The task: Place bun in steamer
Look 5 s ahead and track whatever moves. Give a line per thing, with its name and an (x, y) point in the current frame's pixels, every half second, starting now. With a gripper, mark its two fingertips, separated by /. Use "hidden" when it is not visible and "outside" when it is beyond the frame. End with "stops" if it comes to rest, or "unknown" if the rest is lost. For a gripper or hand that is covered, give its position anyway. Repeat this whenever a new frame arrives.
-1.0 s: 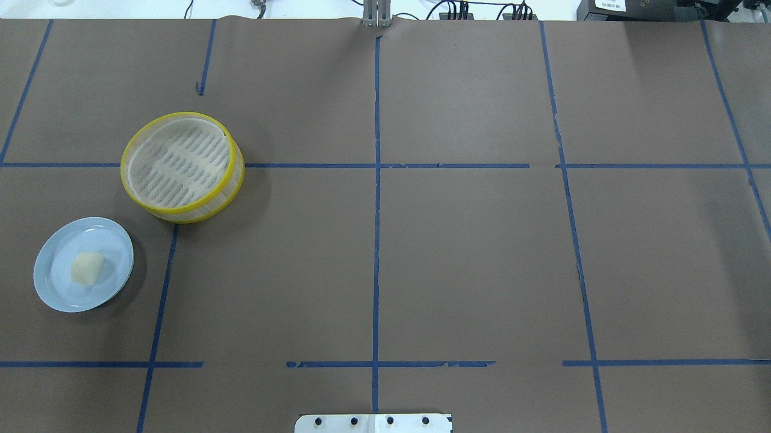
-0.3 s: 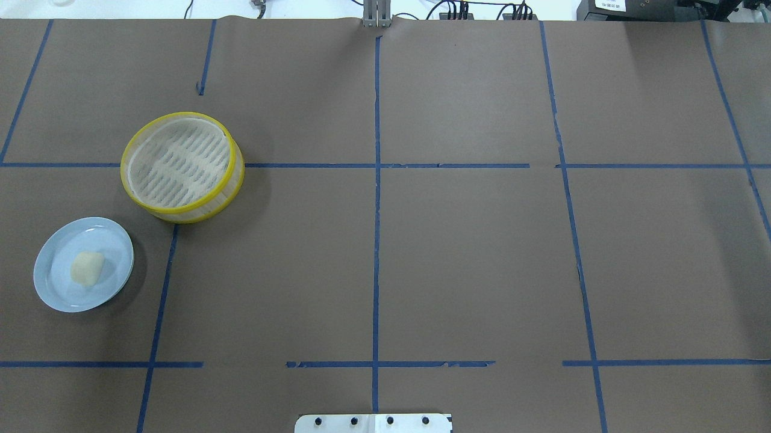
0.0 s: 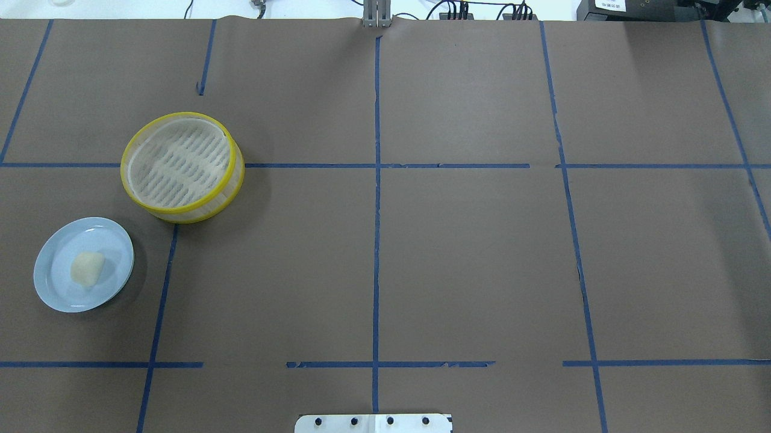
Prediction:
white bun: (87, 268) (87, 268) (87, 268) (87, 268) (87, 268) (87, 268) (87, 269) (91, 261) (101, 241) (110, 221) (141, 181)
black robot gripper: outside (31, 184)/(5, 178) (88, 219)/(41, 214) (112, 248)/(65, 245) (116, 263)/(71, 259) (111, 269)/(68, 265) (105, 271)/(71, 267) (105, 264)/(77, 260) (113, 244)/(86, 240) (122, 224)/(94, 220) (152, 182)/(124, 180)

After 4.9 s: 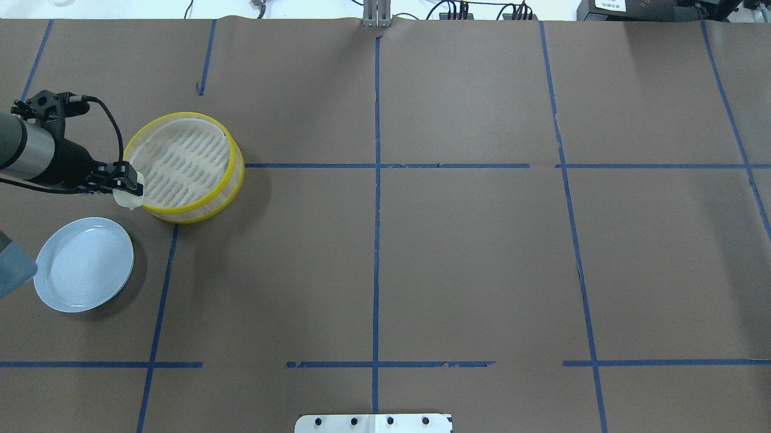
white bun: (129, 191) (167, 162) (178, 168) stops
black robot gripper: (140, 192)/(112, 189) (178, 163)/(151, 162) (190, 170)/(164, 168) (192, 172)/(165, 171) (194, 176)/(165, 176) outside outside outside outside outside outside

